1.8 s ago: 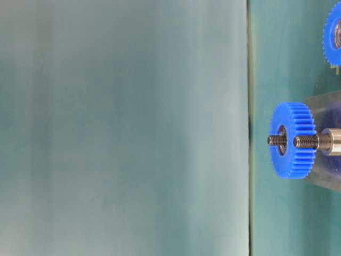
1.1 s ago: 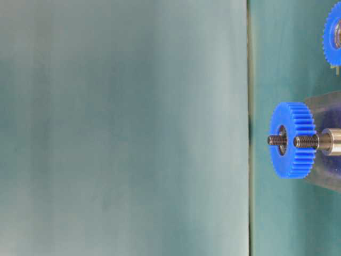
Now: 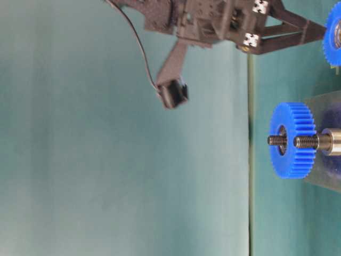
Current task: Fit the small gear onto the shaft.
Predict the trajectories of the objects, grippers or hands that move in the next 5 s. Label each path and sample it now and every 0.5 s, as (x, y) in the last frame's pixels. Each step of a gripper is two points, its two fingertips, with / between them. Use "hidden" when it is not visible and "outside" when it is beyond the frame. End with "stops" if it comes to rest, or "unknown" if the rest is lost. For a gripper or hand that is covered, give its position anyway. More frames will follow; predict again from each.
small blue gear: (338, 34) (338, 34) (338, 34) (335, 37) (308, 73) (281, 124) (293, 137) (300, 142) (305, 142) (309, 142) (307, 142)
robot's right gripper: (322, 37)/(301, 28) (339, 35)/(314, 27) outside/(325, 29) outside/(332, 32) (294, 67)/(287, 62) (271, 134)/(265, 126) (283, 144)/(275, 135) (283, 142)/(275, 134) (278, 143)/(262, 129) (268, 140)/(268, 140) (289, 112)/(289, 112)

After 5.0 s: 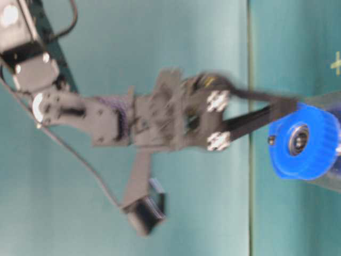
small blue gear: (307, 142) (309, 142) (310, 141) (311, 142) (313, 142) (315, 142) (317, 142) (319, 142) stops
robot's right gripper: (290, 112)/(290, 112) (255, 131)/(255, 131) (275, 161)/(275, 161) (286, 108)/(286, 108) (254, 138)/(254, 138) (283, 126)/(283, 126) (251, 120)/(251, 120) (285, 147)/(285, 147) (289, 93)/(289, 93) (237, 67)/(237, 67) (238, 30)/(238, 30)

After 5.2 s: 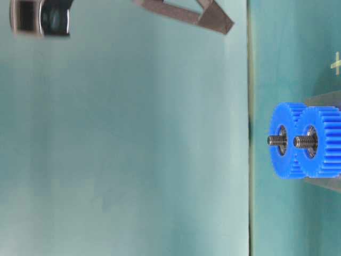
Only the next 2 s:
robot's right gripper: (237, 23)/(237, 23) (229, 8)/(229, 8) (222, 20)/(222, 20) (234, 12)/(234, 12) (248, 3)/(248, 3)

